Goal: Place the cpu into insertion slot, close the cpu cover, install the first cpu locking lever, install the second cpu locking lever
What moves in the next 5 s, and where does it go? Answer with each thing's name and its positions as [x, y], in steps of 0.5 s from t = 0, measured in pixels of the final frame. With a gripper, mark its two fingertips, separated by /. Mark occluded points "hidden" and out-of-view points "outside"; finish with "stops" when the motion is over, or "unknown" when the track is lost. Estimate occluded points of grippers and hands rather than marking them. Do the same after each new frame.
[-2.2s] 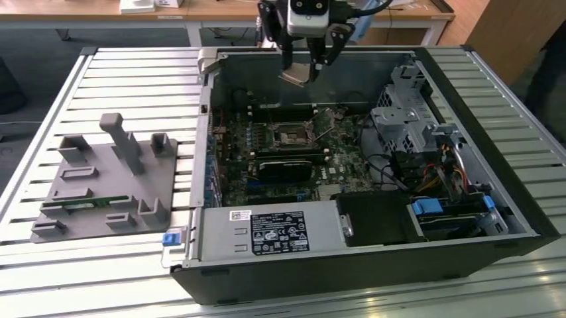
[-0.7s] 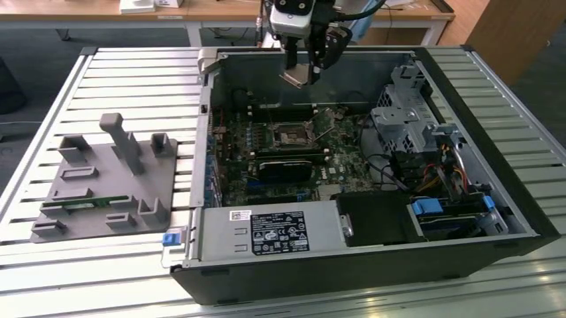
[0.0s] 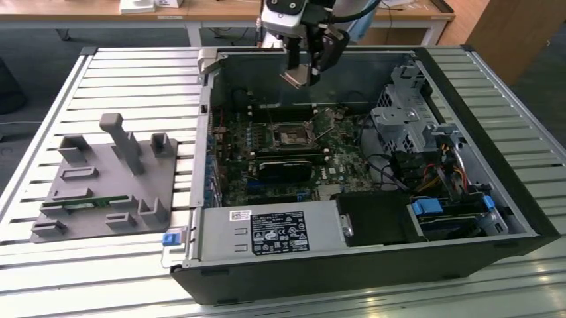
silver square CPU: [296, 76] [296, 76] [296, 77] [296, 78] [296, 81] [296, 84] [296, 87] [296, 90] stops
gripper: [311, 90]/[294, 76] [311, 91]/[296, 76] [311, 92]/[297, 77] [310, 94]/[299, 78] [309, 97]/[299, 81] [309, 101]/[300, 85] [309, 104]/[301, 87] [308, 106]/[301, 90] stops

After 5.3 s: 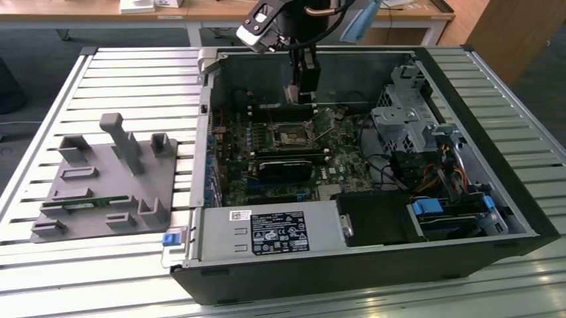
silver square CPU: [295, 95] [295, 96] [294, 97] [294, 99] [294, 101] [294, 103] [293, 105] [293, 106] stops
gripper: [304, 109]/[299, 93] [303, 110]/[298, 94] [302, 112]/[298, 96] [302, 114]/[297, 98] [301, 115]/[297, 99] [300, 117]/[296, 102] [300, 120]/[296, 105] stops

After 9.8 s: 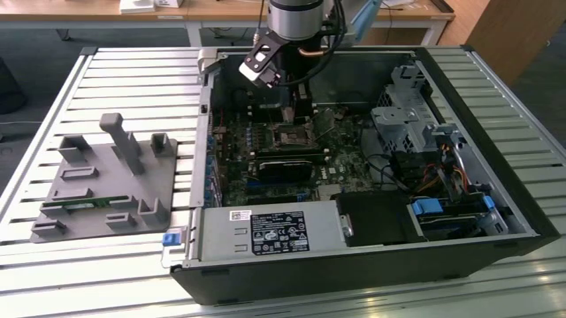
silver square CPU: [292, 115] [292, 115] [292, 116] [292, 117] [292, 117] [292, 118] [292, 119] [292, 120] [292, 123] [292, 126] [291, 130]
gripper: [298, 130]/[295, 115] [298, 130]/[295, 115] [298, 131]/[295, 116] [298, 131]/[295, 116] [298, 132]/[295, 117] [298, 133]/[295, 117] [298, 134]/[294, 118] [298, 135]/[294, 120] [298, 138]/[295, 123] [298, 141]/[294, 126] [297, 144]/[294, 129]

